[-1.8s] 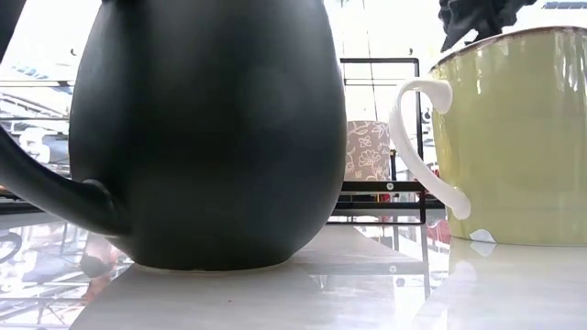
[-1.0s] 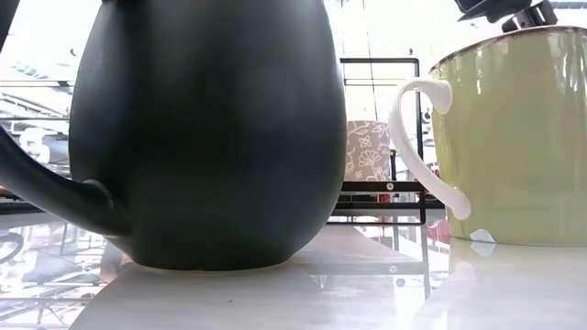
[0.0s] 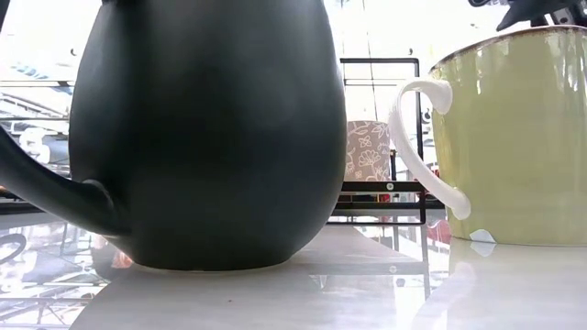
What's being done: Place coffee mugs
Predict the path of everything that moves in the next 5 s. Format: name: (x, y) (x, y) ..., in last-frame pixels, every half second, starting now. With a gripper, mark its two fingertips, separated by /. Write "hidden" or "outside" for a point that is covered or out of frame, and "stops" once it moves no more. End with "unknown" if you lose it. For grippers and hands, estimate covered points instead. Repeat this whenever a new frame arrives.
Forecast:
green mug with white handle: (510, 137) (510, 137) (510, 137) (510, 137) (510, 136) (538, 130) (518, 78) (451, 19) (399, 2) (379, 16) (373, 39)
right gripper: (496, 30)/(512, 25) (495, 18)/(518, 15) (533, 18)/(568, 28) (529, 37)/(584, 44) (535, 67)/(578, 68) (560, 81)/(578, 84) (540, 51)/(554, 56) (478, 16)/(489, 24) (420, 13)/(429, 23) (396, 32)/(404, 41) (389, 56)/(398, 65)

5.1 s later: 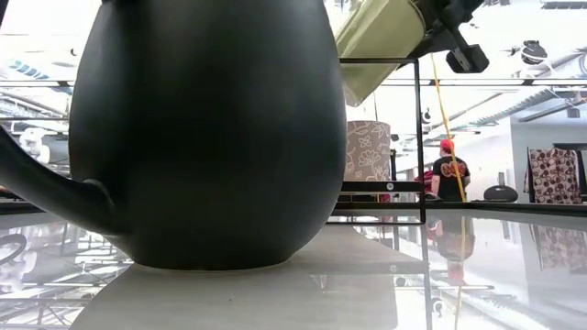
green mug with white handle: (371, 44) (364, 71) (370, 91) (376, 113) (373, 124) stops
right gripper: (388, 60)/(396, 70) (379, 84)/(387, 93) (394, 98)/(404, 104) (404, 111)/(415, 116) (395, 110)/(418, 121) (384, 87)/(419, 111) (386, 65)/(420, 90) (390, 51)/(418, 78) (393, 50)/(417, 78) (414, 54)/(434, 80) (436, 58)/(452, 80)

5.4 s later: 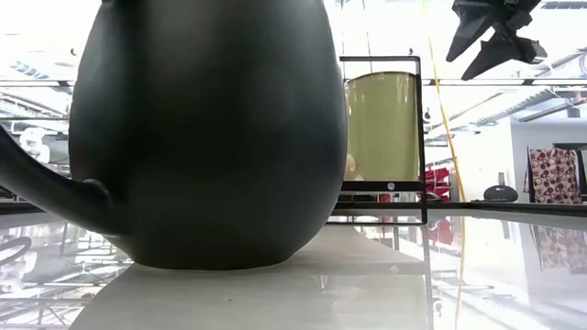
rounded black mug: (193, 130) (193, 130) (220, 102) (243, 57) (250, 13) (250, 3) (248, 0) (264, 42) (272, 73) (273, 101) (278, 114)
left gripper: outside (22, 35)/(170, 23) (112, 96)/(178, 85) (181, 68)/(200, 60) (223, 13)/(233, 10) (230, 1)/(239, 0) (229, 0)/(238, 0) (243, 46)/(252, 42) (251, 76)/(260, 72) (251, 100)/(261, 98) (255, 110)/(265, 109)
right gripper: (448, 61)/(462, 80) (450, 65)/(463, 82) (451, 72)/(466, 88) (451, 76)/(465, 91) (451, 78)/(463, 91) (448, 80)/(462, 92) (443, 82)/(461, 94) (446, 80)/(463, 94) (452, 80)/(468, 95) (453, 80)/(469, 95) (460, 80)/(476, 94)

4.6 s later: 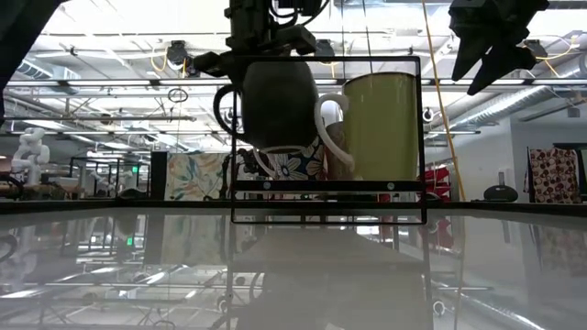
rounded black mug: (273, 106) (280, 116) (281, 126) (282, 135) stops
left gripper: (251, 105)/(261, 103) (256, 112)/(266, 111) (249, 111)/(276, 106) (241, 111)/(285, 101) (248, 64)/(280, 50) (257, 29)/(260, 24) (260, 8)/(265, 5) (258, 18)/(262, 12) (228, 47)/(232, 40) (257, 30)/(260, 23) (239, 48)/(242, 41)
right gripper: (453, 80)/(469, 94) (462, 80)/(478, 94) (449, 64)/(459, 81) (437, 49)/(440, 68) (426, 15)/(424, 33) (436, 0)/(440, 3) (431, 0)/(436, 0) outside (411, 0)/(413, 0) (406, 44)/(408, 50) (423, 60)/(425, 66)

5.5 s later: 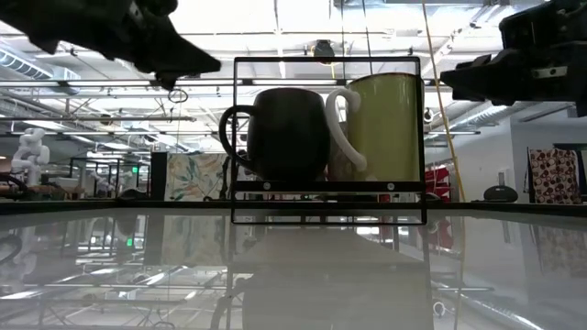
left gripper: (218, 71)/(221, 63) (197, 78)/(200, 72) (176, 86)/(179, 80) (158, 92)/(161, 86) (148, 96)/(150, 89) (149, 93)/(151, 88) (150, 89)/(152, 83) (149, 90)/(151, 85) (145, 83)/(147, 77) (136, 77)/(138, 70) (131, 75)/(133, 68)
right gripper: (439, 74)/(441, 81) (441, 75)/(443, 82) (442, 76)/(444, 83) (446, 78)/(448, 84) (451, 80)/(453, 87) (460, 67)/(461, 73) (462, 65)/(463, 71) (462, 65)/(463, 72) (462, 66)/(463, 72) (462, 66)/(463, 72) (461, 70)/(462, 77)

